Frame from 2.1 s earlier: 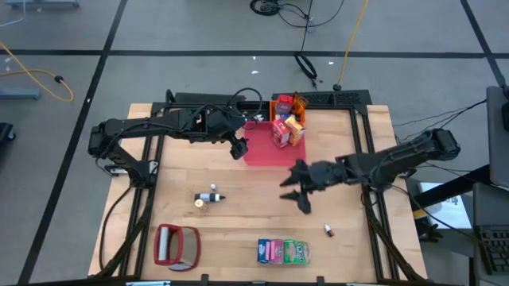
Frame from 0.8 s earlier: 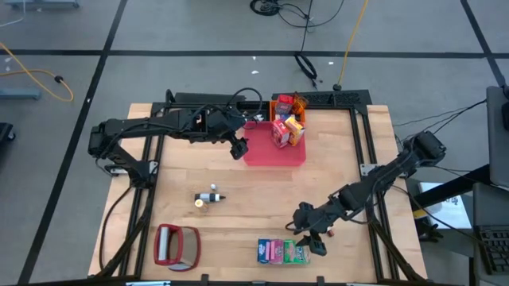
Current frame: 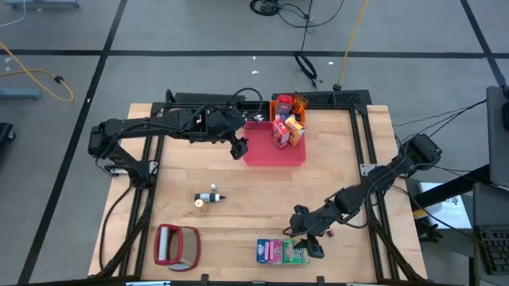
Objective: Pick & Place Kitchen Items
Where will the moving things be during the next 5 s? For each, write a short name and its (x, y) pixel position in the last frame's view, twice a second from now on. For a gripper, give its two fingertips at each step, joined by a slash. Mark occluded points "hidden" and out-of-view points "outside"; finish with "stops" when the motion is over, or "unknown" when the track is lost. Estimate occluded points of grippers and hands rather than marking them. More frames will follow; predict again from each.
robot's right gripper: (294, 249)/(291, 238) (293, 244)/(293, 243) (298, 242)/(298, 242) (307, 258)/(307, 250) (309, 259)/(310, 246) (304, 272)/(303, 262) outside (304, 271)/(305, 267) (300, 281)/(303, 271) outside/(295, 282) outside/(293, 284)

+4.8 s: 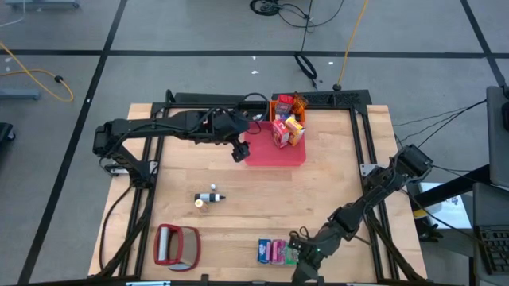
robot's right gripper: outside/(294, 281) outside/(293, 284) outside/(293, 284) outside/(289, 279) (302, 265)/(309, 248) (307, 261)/(315, 241) (307, 261)/(312, 238) (304, 262)/(309, 238) (305, 267)/(309, 244) (308, 274)/(313, 252) (305, 273)/(313, 254)

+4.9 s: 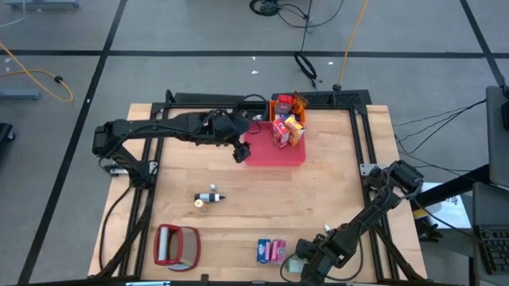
green carton: (301, 263) (300, 262) (299, 256) (297, 238) (293, 195) (289, 157) (286, 144) (283, 136) (280, 130) (278, 135) (276, 140)
robot's right gripper: (306, 273)/(313, 254) (300, 277)/(308, 258) (300, 271)/(306, 258) (303, 248)/(306, 243) (298, 203)/(302, 198) (291, 164)/(296, 160) (274, 147)/(279, 144) (278, 135)/(283, 133) (275, 136)/(280, 133) (273, 140)/(279, 137) (273, 140)/(281, 136)

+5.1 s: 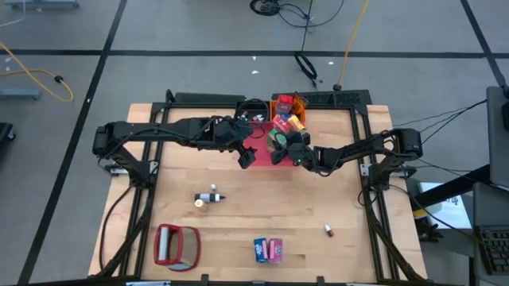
robot's left gripper: (247, 135)/(256, 150) (247, 135)/(256, 150) (246, 138)/(255, 154) (247, 143)/(254, 160) (247, 144)/(255, 161) (247, 147)/(255, 163) (247, 153)/(256, 168) stops
robot's right gripper: (273, 140)/(282, 136) (270, 144)/(278, 138) (269, 152)/(276, 145) (275, 211)/(275, 200) (290, 243)/(287, 231) (290, 251)/(286, 238) (287, 246)/(282, 233) (282, 248)/(277, 235) (277, 251)/(274, 241) (275, 246)/(273, 242) (275, 245)/(275, 245)

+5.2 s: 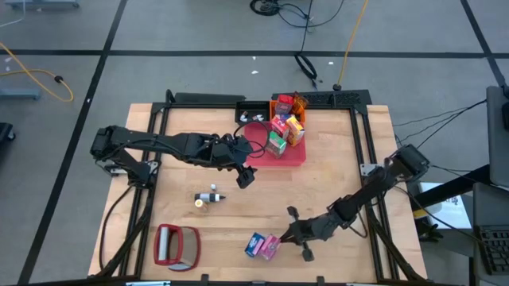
pink carton: (270, 247) (273, 216) (267, 180) (267, 155) (261, 146) (258, 147) (261, 149) (265, 152) stops
robot's left gripper: (248, 153)/(256, 169) (248, 153)/(257, 169) (248, 153)/(256, 169) (247, 152)/(256, 168) (247, 150)/(255, 167) (246, 150)/(254, 167) (246, 150)/(254, 167) (246, 150)/(253, 167) (238, 151)/(245, 169) stops
robot's right gripper: (278, 241)/(278, 241) (285, 216)/(285, 216) (277, 174)/(277, 174) (277, 152)/(277, 152) (270, 145)/(270, 145) (266, 146)/(266, 146) (264, 149)/(266, 147) (259, 157)/(263, 151) (264, 188)/(266, 182) (287, 235)/(287, 228) (311, 246)/(312, 241)

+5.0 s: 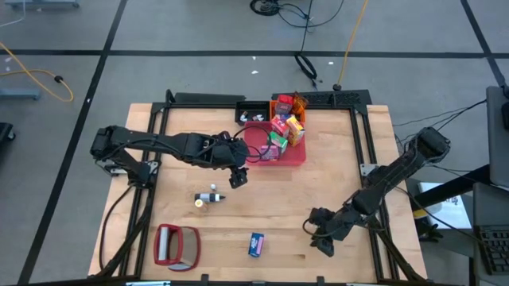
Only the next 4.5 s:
small dark red bottle with white cap: hidden (328, 230) hidden hidden hidden (303, 201) (286, 166) (279, 142) (275, 122) (270, 111)
robot's right gripper: (311, 246)/(312, 241) (331, 236)/(334, 231) (331, 235)/(335, 231) (327, 235)/(332, 231) (326, 231)/(328, 230) (301, 201)/(303, 200) (281, 168)/(282, 167) (280, 146)/(281, 145) (276, 126)/(277, 125) (266, 112)/(267, 111)

